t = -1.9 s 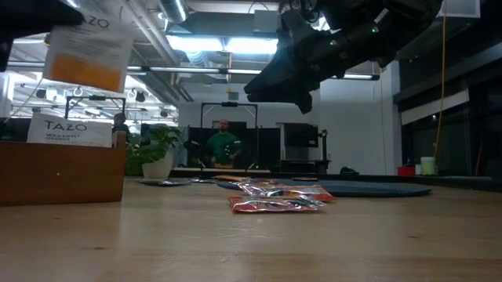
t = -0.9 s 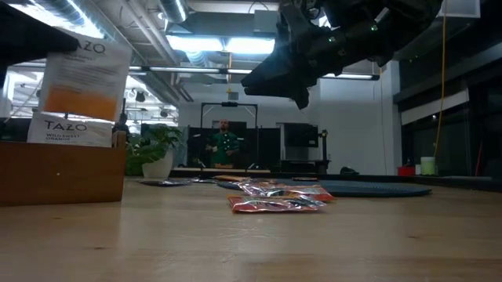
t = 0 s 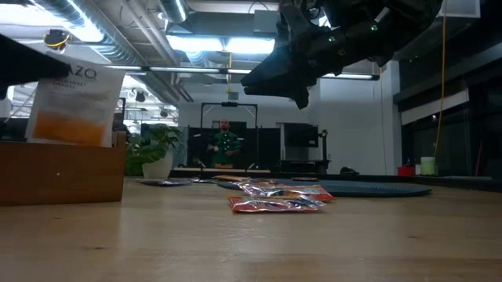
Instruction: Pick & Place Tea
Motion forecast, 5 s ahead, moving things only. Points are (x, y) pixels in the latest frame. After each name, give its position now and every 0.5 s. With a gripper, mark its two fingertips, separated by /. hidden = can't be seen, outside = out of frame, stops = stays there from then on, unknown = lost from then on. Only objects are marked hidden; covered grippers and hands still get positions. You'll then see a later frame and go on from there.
white and orange Tazo tea packet: (76, 100) (68, 111) (68, 124) (67, 132) (67, 132) (67, 132) (67, 132) (67, 136) (65, 144) stops
robot's left gripper: (70, 74)/(70, 73) (67, 84)/(66, 84) (69, 89)/(63, 82) (82, 32)/(75, 16) (112, 26)/(106, 8) (99, 47)/(98, 46) (69, 59)/(67, 47) (69, 81)/(66, 62) (59, 101)/(55, 86) (51, 93)/(47, 76) outside

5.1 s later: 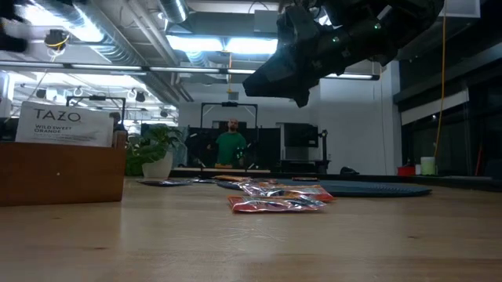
white and orange Tazo tea packet: (64, 145) (64, 145) (64, 145) (110, 147) (167, 151) (184, 151) (191, 152) stops
wooden tea box: (60, 172) (60, 172) (60, 172) (78, 172) (103, 172) (110, 172) (114, 172) stops
red Ahmad tea packet: (276, 204) (276, 204) (276, 204) (276, 204) (276, 204) (276, 204) (276, 204) (276, 204) (276, 204) (279, 199) (281, 195)
robot's left gripper: outside outside outside outside (62, 163)/(62, 163) (85, 164)/(85, 164) (135, 88)/(135, 87) (170, 70)/(170, 70) (231, 120)/(231, 120) (242, 169)/(242, 169) (243, 208)/(243, 209)
robot's right gripper: (243, 87)/(245, 94) (244, 89)/(246, 94) (253, 99)/(254, 104) (258, 103)/(260, 108) (259, 104)/(261, 109) (265, 114)/(267, 119) (274, 115)/(275, 122) (301, 120)/(302, 131) (338, 128)/(337, 137) (349, 147)/(354, 164) (348, 175)/(358, 195)

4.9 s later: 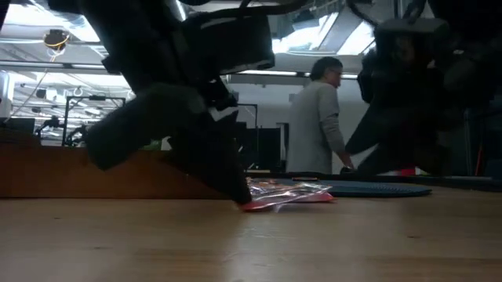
red Ahmad tea packet: (281, 196) (281, 190) (281, 188) (281, 185) (278, 180) (263, 157) (241, 127) (220, 112) (217, 109) stops
robot's left gripper: (242, 206)/(242, 207) (240, 209)/(240, 210) (240, 209)/(240, 210) (244, 205)/(244, 206) (246, 137)/(246, 138) (227, 56)/(227, 55) (224, 71)/(226, 64) (222, 75)/(225, 64) (222, 74)/(224, 63) (227, 74)/(230, 62) (230, 72)/(232, 66)
robot's right gripper: (347, 158)/(356, 179) (331, 187)/(341, 207) (308, 157)/(317, 182) (306, 170)/(306, 171) (308, 170)/(309, 171) (305, 147)/(305, 148) (271, 116)/(270, 116) (255, 101)/(255, 101) (254, 99)/(254, 99) (249, 100)/(249, 100) (249, 99)/(249, 99)

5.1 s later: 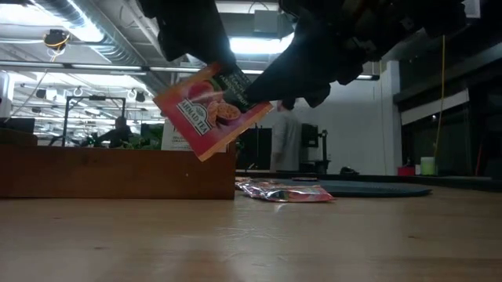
red Ahmad tea packet: (213, 110) (209, 109) (183, 90) (148, 64) (142, 106) (138, 120) (134, 135) (133, 142) (132, 148) (131, 153) (130, 155)
robot's left gripper: (230, 71)/(231, 68) (228, 70)/(228, 70) (201, 53)/(201, 53) (157, 36)/(157, 36) (143, 78)/(143, 78) (129, 93)/(129, 93) (134, 100)/(134, 100) (136, 120)/(136, 120) (135, 122)/(136, 121) (156, 76)/(155, 73) (244, 90)/(244, 89)
robot's right gripper: (248, 99)/(248, 99) (247, 94)/(247, 97) (279, 72)/(276, 81) (326, 74)/(323, 80) (327, 92)/(327, 96) (323, 93)/(323, 97) (313, 97)/(314, 100) (312, 97)/(313, 100) (312, 97)/(313, 100) (332, 120)/(334, 122) (362, 173)/(364, 174)

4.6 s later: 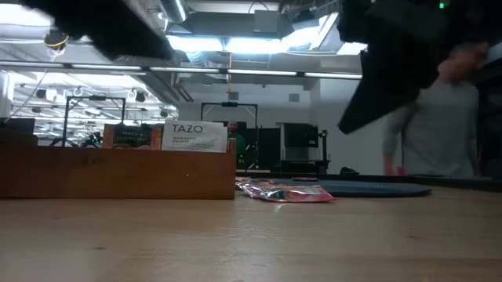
white and orange Tazo tea packet: (194, 152) (191, 152) (188, 152) (185, 152) (182, 152) stops
robot's left gripper: (175, 58)/(174, 53) (251, 99)/(251, 98) (233, 162)/(233, 162) (214, 167)/(214, 167) (244, 147)/(244, 147) (281, 163)/(281, 164) (278, 202)/(278, 202) (256, 216)/(256, 216) (266, 209)/(266, 209) (264, 202)/(264, 203) (220, 129)/(220, 129)
robot's right gripper: (343, 132)/(344, 134) (364, 176)/(366, 178) (361, 173)/(363, 175) (351, 170)/(354, 172) (348, 168)/(351, 170) (346, 169)/(349, 171) (348, 183)/(352, 186) (337, 192)/(347, 205) (300, 188)/(318, 207) (310, 202)/(311, 203) (311, 203)/(312, 203)

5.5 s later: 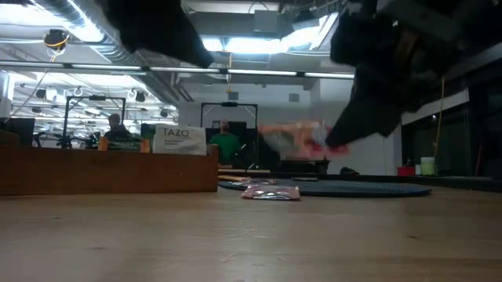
red Ahmad tea packet: (302, 140) (292, 60) (274, 29) (271, 26) (268, 23) (264, 34) (251, 47) (203, 66) (155, 84) (125, 104) (123, 124)
robot's left gripper: (210, 66)/(211, 64) (215, 38)/(217, 33) (241, 21)/(244, 3) (248, 27)/(252, 8) (250, 15)/(250, 13) (249, 20)/(249, 20) (239, 44)/(239, 44) (180, 32)/(180, 32) (111, 58)/(111, 58) (113, 91)/(113, 90) (123, 108)/(123, 108)
robot's right gripper: (329, 146)/(329, 146) (311, 69)/(311, 70) (290, 45)/(291, 46) (286, 35)/(286, 36) (284, 35)/(284, 36) (283, 33)/(284, 37) (304, 77)/(306, 84) (334, 113)/(335, 118) stops

